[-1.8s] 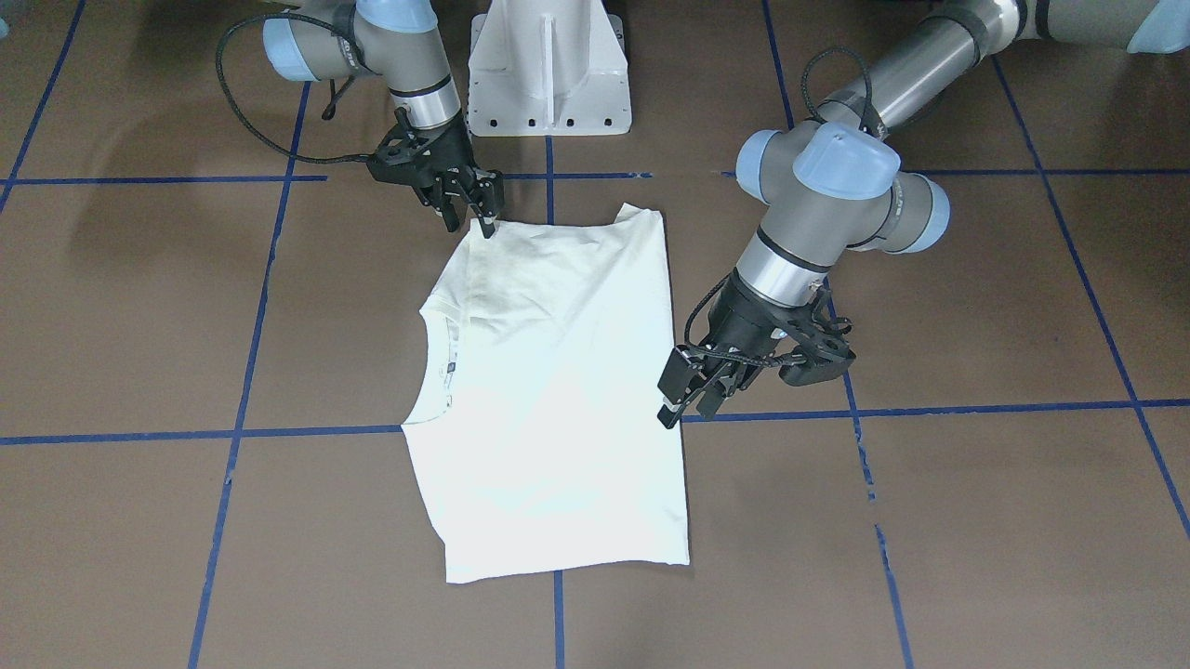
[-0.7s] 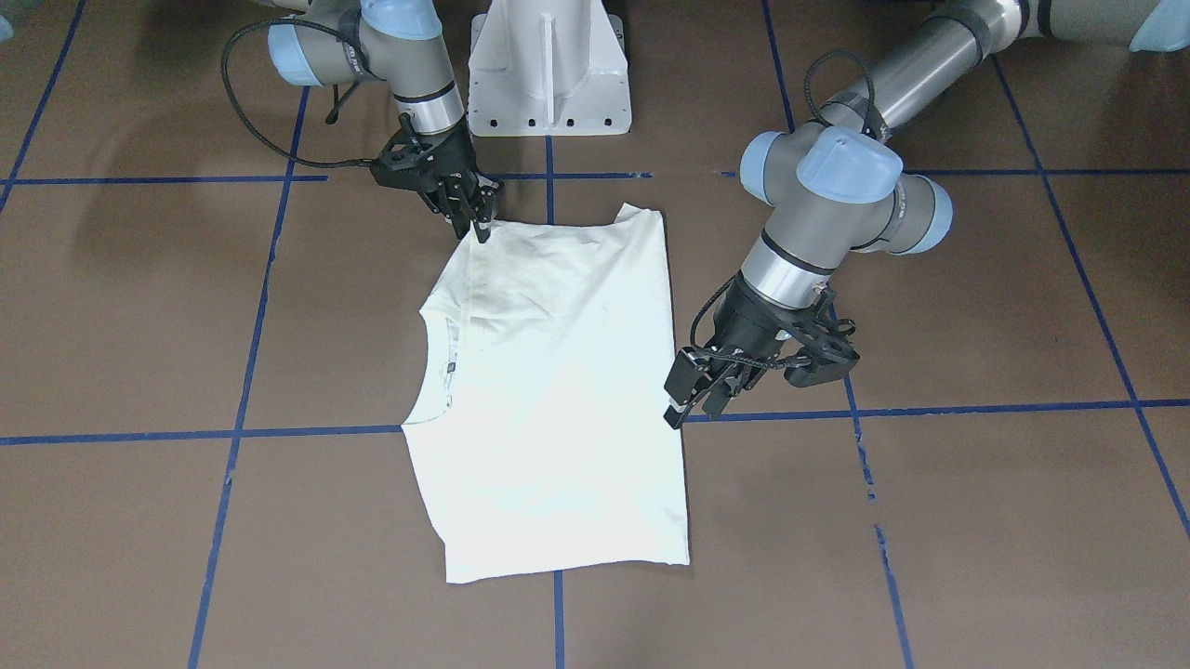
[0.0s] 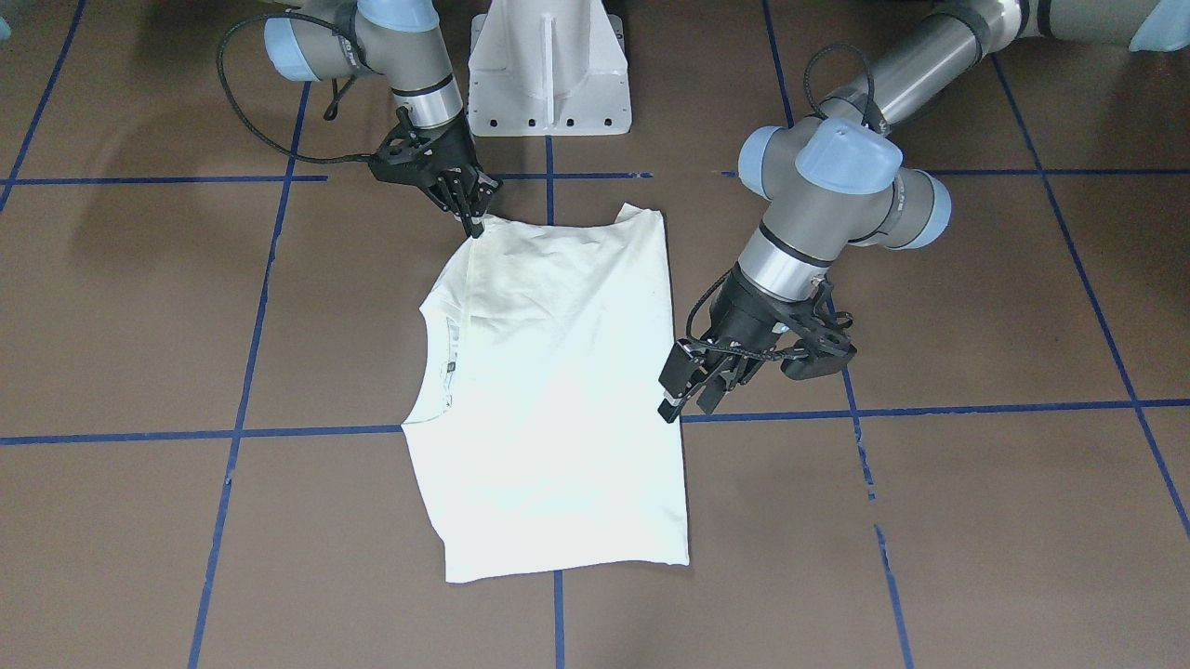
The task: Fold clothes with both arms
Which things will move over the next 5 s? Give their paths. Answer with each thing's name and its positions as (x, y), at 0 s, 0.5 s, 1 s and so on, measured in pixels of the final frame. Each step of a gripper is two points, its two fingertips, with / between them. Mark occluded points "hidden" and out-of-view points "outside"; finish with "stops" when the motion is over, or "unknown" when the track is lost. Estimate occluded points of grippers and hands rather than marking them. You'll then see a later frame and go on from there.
white t-shirt: (554, 398) (546, 385) (543, 380) (543, 379) (541, 373) (540, 367) (524, 318) (500, 243) (488, 273) (479, 303) (475, 320)
robot's left gripper: (699, 411)/(662, 418) (624, 296)/(590, 300) (649, 230)/(618, 237) (643, 211)/(618, 219) (642, 208)/(625, 214) (632, 204)/(629, 204) (625, 155)/(623, 156) (612, 101)/(609, 101) (596, 192)/(593, 193) (573, 284)/(570, 285) (552, 342)/(548, 342)
robot's right gripper: (477, 237)/(476, 237) (462, 213)/(460, 213) (455, 209)/(453, 209) (455, 209)/(453, 209) (455, 209)/(453, 209) (455, 208)/(453, 208) (462, 130)/(460, 130) (431, 88)/(429, 88) (409, 147)/(407, 147) (397, 229)/(394, 229) (383, 296)/(381, 295)

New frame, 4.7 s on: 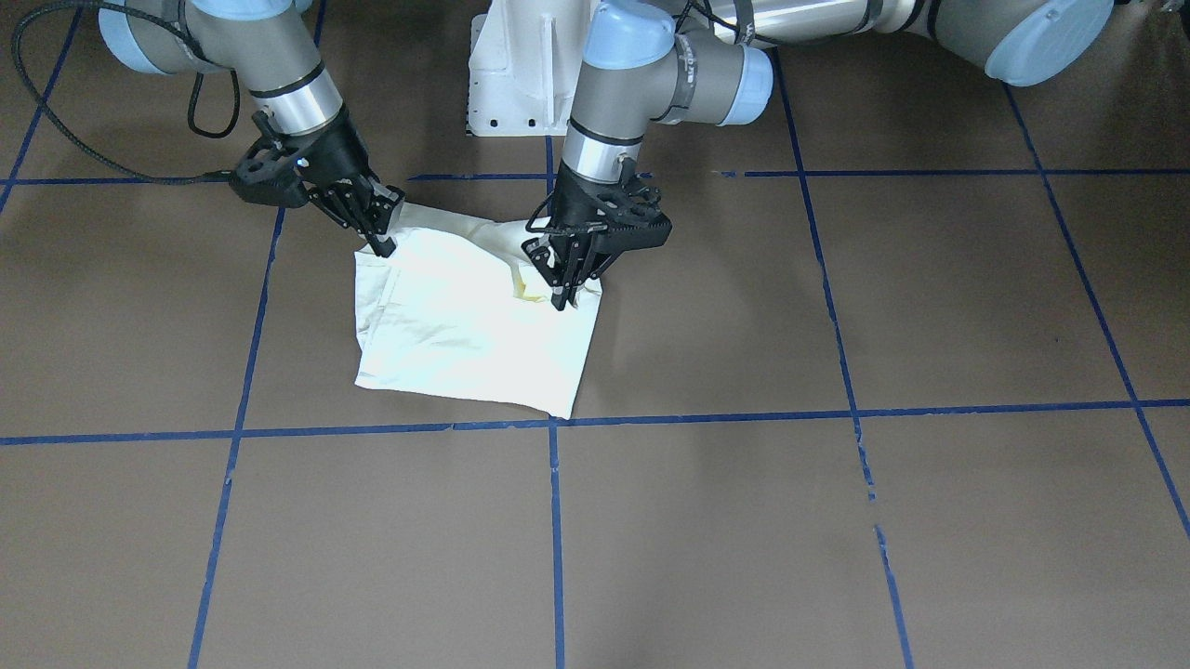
white t-shirt: (476, 312) (475, 324) (473, 336) (472, 343) stops
robot's left gripper: (561, 308)/(558, 308) (556, 353)/(553, 354) (612, 365)/(585, 363) (604, 330)/(603, 330) (565, 288)/(565, 288) (557, 270)/(557, 270) (549, 225)/(549, 225) (542, 212)/(542, 212) (533, 238)/(533, 237) (542, 268)/(542, 268) (555, 285)/(555, 285)
robot's right gripper: (390, 256)/(388, 256) (386, 313)/(384, 312) (375, 350)/(373, 349) (379, 364)/(377, 363) stops

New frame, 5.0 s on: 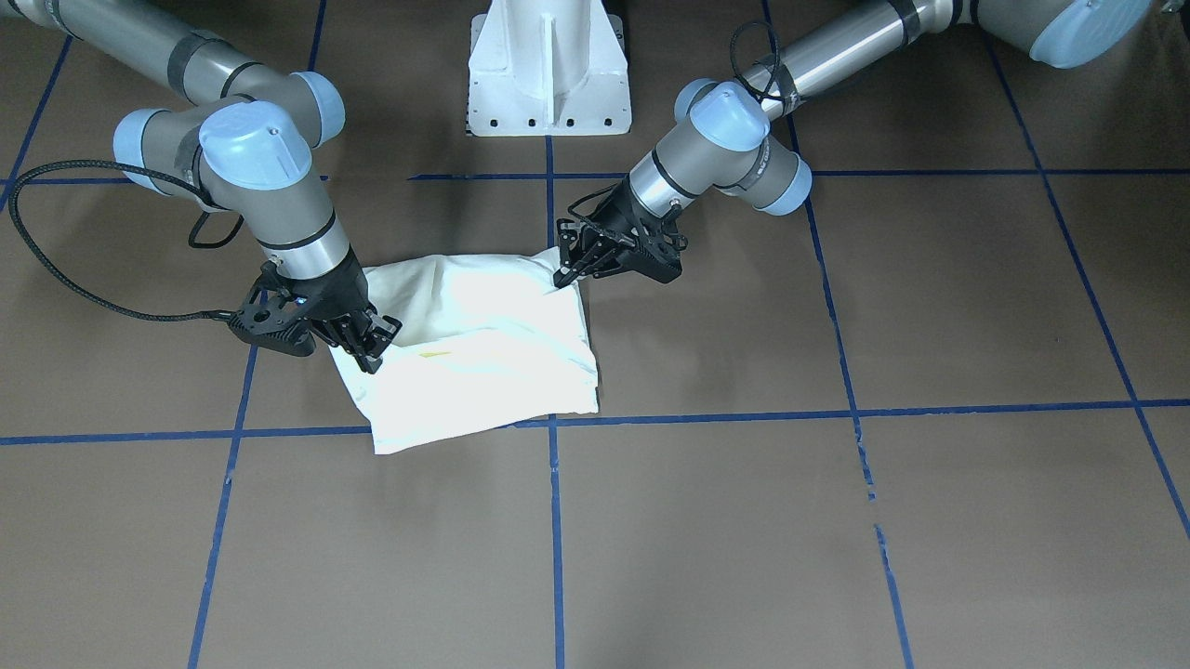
robot's left gripper: (555, 285)/(555, 285) (557, 281)/(557, 281) (555, 254)/(555, 254) (573, 257)/(554, 251) (569, 255)/(544, 246) (558, 256)/(534, 247) (548, 259)/(533, 253) (547, 254)/(546, 253) (567, 239)/(566, 239) (570, 236)/(567, 235) (591, 249)/(561, 236)
robot's right gripper: (375, 371)/(373, 370) (368, 378)/(366, 377) (363, 386)/(361, 385) (367, 386)/(364, 386) (368, 386)/(365, 386) (367, 386)/(365, 386) (367, 387)/(365, 386) (364, 388)/(362, 387) (358, 393)/(355, 392) (366, 394)/(362, 393) (389, 393)/(359, 385)

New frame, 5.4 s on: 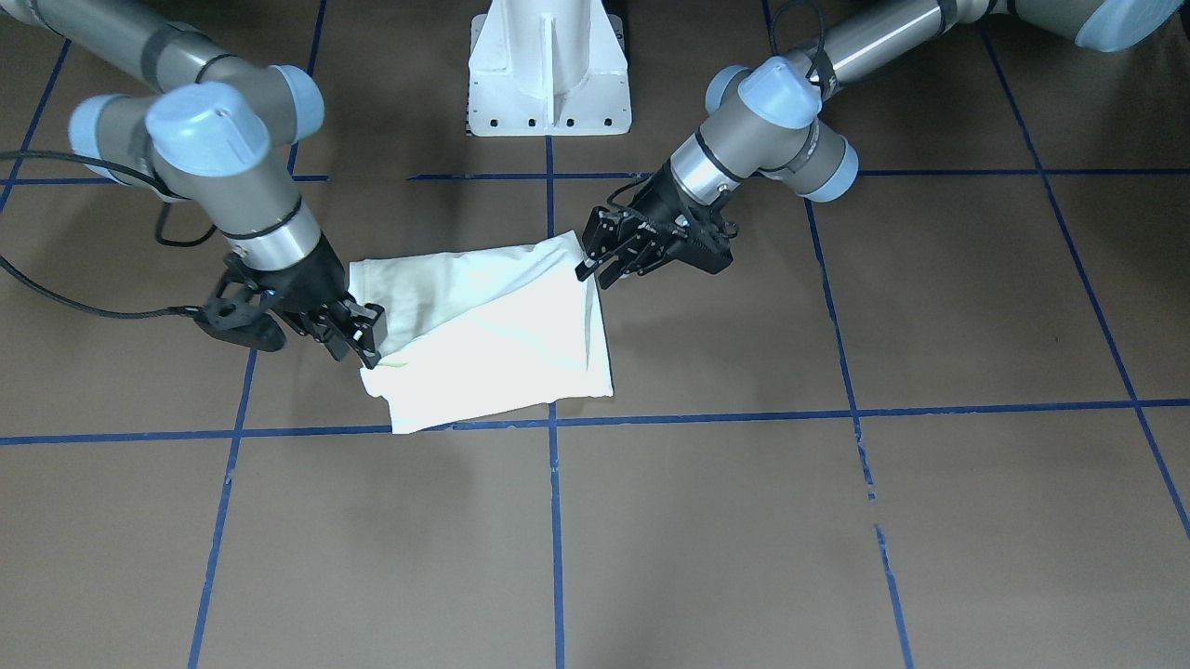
robot's left gripper: (597, 287)/(576, 279) (590, 332)/(569, 327) (589, 363)/(569, 360) (584, 369)/(568, 367) (573, 369)/(571, 369) (591, 354)/(590, 354) (605, 363)/(604, 363) (630, 383)/(621, 381) (760, 392)/(724, 383) (993, 397)/(949, 380) outside
robot's right gripper: (375, 365)/(345, 358) (335, 345)/(306, 338) (332, 345)/(303, 338) (332, 345)/(303, 337) (331, 347)/(303, 339) (331, 348)/(303, 340) (332, 348)/(303, 341) (336, 348)/(306, 340) (304, 354)/(274, 347) (118, 368)/(46, 360) outside

